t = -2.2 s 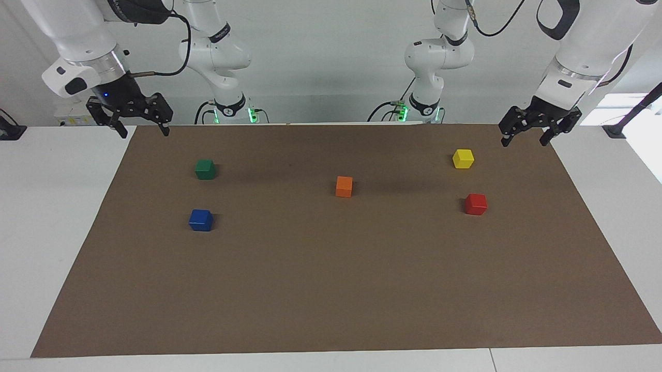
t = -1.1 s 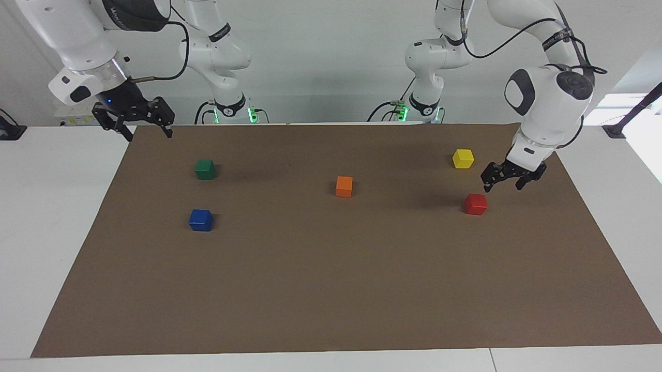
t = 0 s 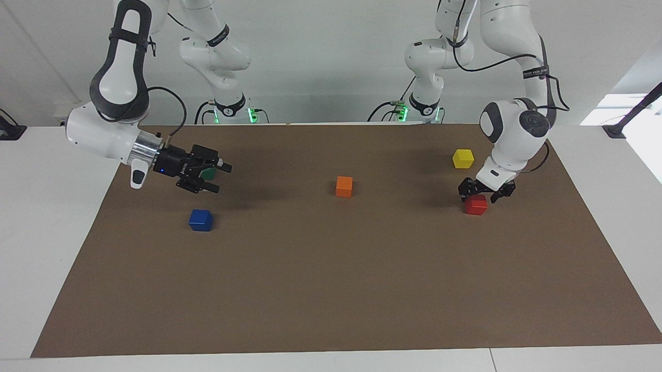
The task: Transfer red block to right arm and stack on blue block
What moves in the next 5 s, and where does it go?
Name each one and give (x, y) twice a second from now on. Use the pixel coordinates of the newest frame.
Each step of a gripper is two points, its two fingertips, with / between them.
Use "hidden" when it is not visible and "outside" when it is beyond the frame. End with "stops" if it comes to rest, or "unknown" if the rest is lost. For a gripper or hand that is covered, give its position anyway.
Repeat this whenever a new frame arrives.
red block: (476, 204) (477, 200) (476, 195) (434, 150) (394, 131) (359, 125) (332, 119) (331, 124) (333, 126) stops
robot's left gripper: (465, 200)/(492, 201) (465, 203)/(484, 204) (467, 195)/(482, 192) (428, 149)/(439, 143) (393, 132)/(396, 120) (348, 130)/(347, 117) (329, 127)/(327, 113) (332, 134)/(327, 120) (332, 135)/(328, 121) (362, 146)/(355, 122) (441, 161)/(444, 142)
robot's right gripper: (218, 189)/(230, 170) (248, 180)/(250, 157) (285, 177)/(275, 155) (315, 151)/(295, 130) (324, 140)/(297, 127) (337, 134)/(309, 124) (343, 131)/(314, 122) (345, 130)/(318, 121) (345, 128)/(329, 122) (345, 128)/(329, 122) (347, 135)/(333, 125)

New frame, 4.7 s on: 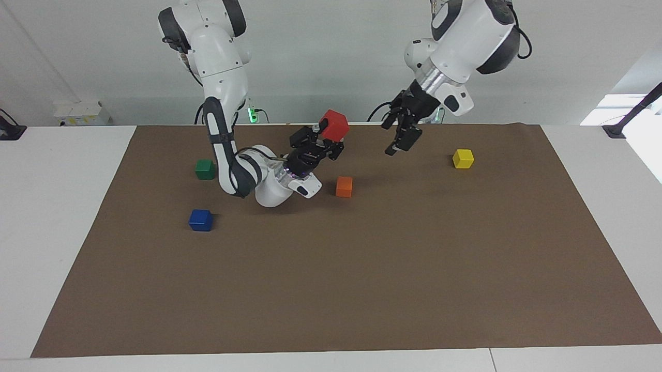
red block: (333, 126) (333, 132) (323, 138) (298, 143) (248, 162) (207, 177) (198, 200) (194, 209) (190, 215) (194, 214) (196, 213)
robot's left gripper: (389, 153)/(385, 128) (462, 164)/(473, 149) (504, 170)/(533, 159) (509, 163)/(543, 157) (507, 159)/(541, 153) (508, 159)/(543, 154) (499, 160)/(534, 156) stops
robot's right gripper: (345, 128)/(328, 121) (346, 136)/(333, 125) (334, 143)/(331, 130) (301, 151)/(307, 138) (243, 170)/(258, 161) (194, 181)/(214, 180) (188, 203)/(207, 204) (190, 214)/(208, 215) (183, 218)/(200, 219) (187, 217)/(205, 218) (188, 216)/(207, 217)

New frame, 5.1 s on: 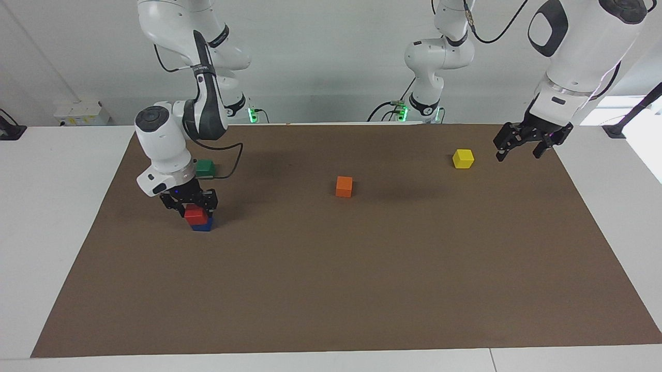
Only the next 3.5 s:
robot's right gripper: (186, 216)/(209, 216) (179, 213)/(210, 213) (161, 193)/(197, 192) (147, 157)/(185, 155) (127, 138)/(166, 137) (133, 138)/(170, 136) (132, 135)/(169, 133) (128, 135)/(165, 134)

